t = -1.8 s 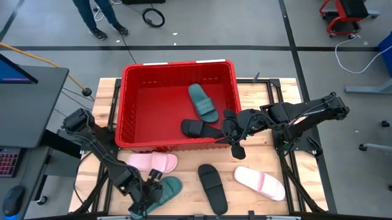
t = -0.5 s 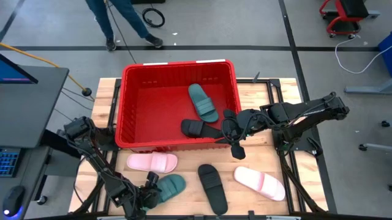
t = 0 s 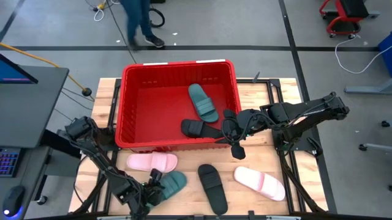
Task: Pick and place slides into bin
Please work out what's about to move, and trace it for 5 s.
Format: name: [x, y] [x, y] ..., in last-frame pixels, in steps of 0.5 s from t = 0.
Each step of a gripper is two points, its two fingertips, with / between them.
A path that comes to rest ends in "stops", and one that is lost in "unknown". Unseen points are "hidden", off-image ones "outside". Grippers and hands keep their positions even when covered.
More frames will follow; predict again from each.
teal slide sandal: [161, 191] [164, 190] [165, 189] [173, 178] [184, 129] [187, 87] [198, 88] [198, 93] [199, 101] [198, 104] [197, 103]
robot's left gripper: [164, 189]/[163, 193] [167, 185]/[166, 189] [171, 181]/[171, 182] [178, 174]/[178, 174] [179, 115]/[179, 115] [186, 71]/[186, 71] [195, 78]/[195, 78] [197, 84]/[198, 86] [199, 94]/[199, 95] [198, 93]/[199, 99] [203, 93]/[205, 101]
robot's right gripper: [215, 143]/[214, 139] [215, 143]/[214, 139] [214, 143]/[214, 139] [214, 143]/[214, 139] [214, 140]/[213, 136] [213, 128]/[213, 125] [218, 124]/[219, 121] [221, 121]/[223, 118] stops

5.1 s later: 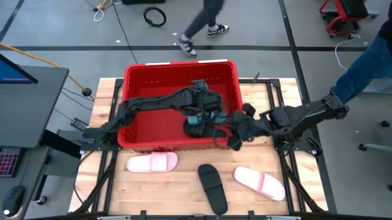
pink slide sandal: [152, 162] [152, 162] [152, 162] [152, 162] [152, 162] [152, 162] [152, 162] [152, 162] [153, 164] [156, 169] [164, 162]
robot's left gripper: [204, 94]/[205, 102] [191, 115]/[193, 123] [192, 136]/[194, 142] [187, 153]/[190, 160] [173, 167]/[176, 173] [149, 169]/[153, 174] [142, 176]/[146, 180] [144, 172]/[150, 177] [150, 169]/[158, 176] [159, 168]/[164, 173] [172, 189]/[173, 189]
robot's right gripper: [225, 127]/[226, 124] [235, 151]/[236, 148] [233, 160]/[234, 157] [230, 163]/[231, 161] stops

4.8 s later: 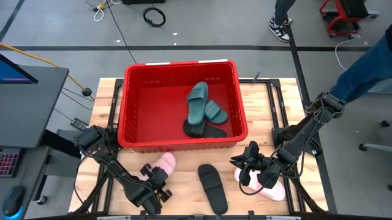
pink slide sandal: [157, 172] [174, 146] [190, 119] [202, 98] [197, 94] [197, 94] [196, 95] [189, 101] [163, 121] [149, 125] [149, 125]
robot's left gripper: [166, 178]/[166, 178] [182, 187]/[182, 187] [198, 131]/[198, 131] [211, 105]/[211, 105] [205, 98]/[205, 98] [206, 95]/[207, 98] [203, 95]/[206, 102] [184, 96]/[187, 103] [178, 98]/[181, 104] [178, 99]/[181, 104] [181, 97]/[184, 103]
robot's right gripper: [230, 162]/[231, 159] [229, 160]/[231, 157] [229, 160]/[231, 157] [229, 159]/[231, 156] [229, 159]/[231, 156] [229, 159]/[231, 156] [222, 175]/[223, 172] [218, 181]/[219, 177] [219, 185]/[219, 182] [216, 185]/[216, 181] [208, 182]/[207, 178]

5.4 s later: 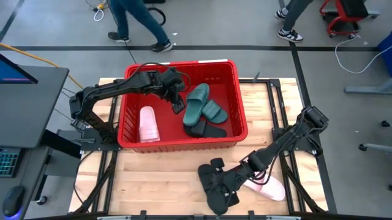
black slide sandal: [213, 189] [213, 189] [211, 184] [210, 179] [208, 176] [211, 170] [193, 104] [180, 91] [170, 96] [162, 100] [163, 104]
robot's left gripper: [181, 97]/[184, 103] [181, 97]/[184, 103] [181, 97]/[183, 103] [181, 97]/[183, 103] [181, 97]/[183, 103] [173, 94]/[175, 99] [165, 77]/[166, 84] [164, 78]/[165, 85] [162, 84]/[164, 90] [161, 86]/[163, 92] [160, 87]/[162, 94]
robot's right gripper: [209, 191]/[208, 186] [219, 198]/[215, 187] [214, 188]/[213, 179] [213, 184]/[211, 176] [204, 170]/[203, 164] [209, 169]/[209, 168] [200, 88]/[201, 88] [166, 75]/[166, 75] [162, 88]/[162, 87] [162, 91]/[164, 85] [171, 89]/[173, 81]

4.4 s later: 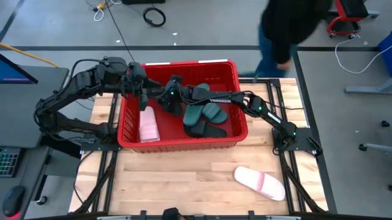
red plastic bin: [183, 106] [184, 108] [186, 111] [188, 114] [194, 119] stops
teal slide sandal: [196, 105] [198, 107] [200, 110] [203, 113] [208, 117] stops
teal slide sandal: [208, 108] [210, 111] [212, 114] [215, 117] [220, 122] stops
black slide sandal: [205, 130] [207, 133] [209, 137] [211, 140] [215, 145] stops
pink slide sandal: [149, 125] [150, 127] [152, 129] [154, 132] [158, 136] stops
black slide sandal: [162, 100] [163, 103] [163, 107] [164, 111] [170, 115] stops
pale pink slide sandal: [260, 183] [260, 183] [260, 183] [260, 183] [260, 183] [260, 183] [260, 183] [260, 183] [262, 182] [259, 187] [237, 147]
robot's right gripper: [162, 92]/[164, 87] [167, 88]/[170, 80] [206, 128]/[207, 121] [230, 162]/[233, 155] [222, 166]/[224, 157] [250, 210]/[251, 203] [256, 206]/[256, 198] [257, 199]/[257, 192] [267, 193]/[266, 186] [266, 197]/[266, 196] [231, 174]/[231, 173]

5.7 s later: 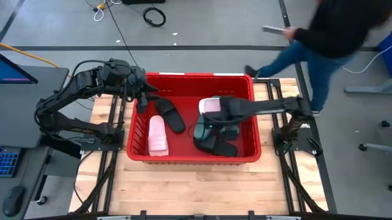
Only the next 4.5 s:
pale pink slide sandal: [216, 107] [217, 106] [208, 115] [198, 112] [187, 108] [183, 111] [180, 113] [183, 114] [186, 116] [186, 118]
robot's left gripper: [158, 91]/[160, 97] [158, 91]/[160, 97] [159, 90]/[160, 97] [165, 90]/[167, 96] [166, 90]/[168, 96] [166, 90]/[168, 97] [164, 93]/[166, 99] stops
robot's right gripper: [225, 117]/[225, 117] [224, 114]/[224, 113] [222, 120]/[222, 120] [218, 130]/[217, 130] [197, 104]/[197, 104] [192, 107]/[191, 107] [190, 106]/[186, 106] [191, 103]/[185, 101] [192, 99]/[186, 97] [200, 84]/[197, 79]

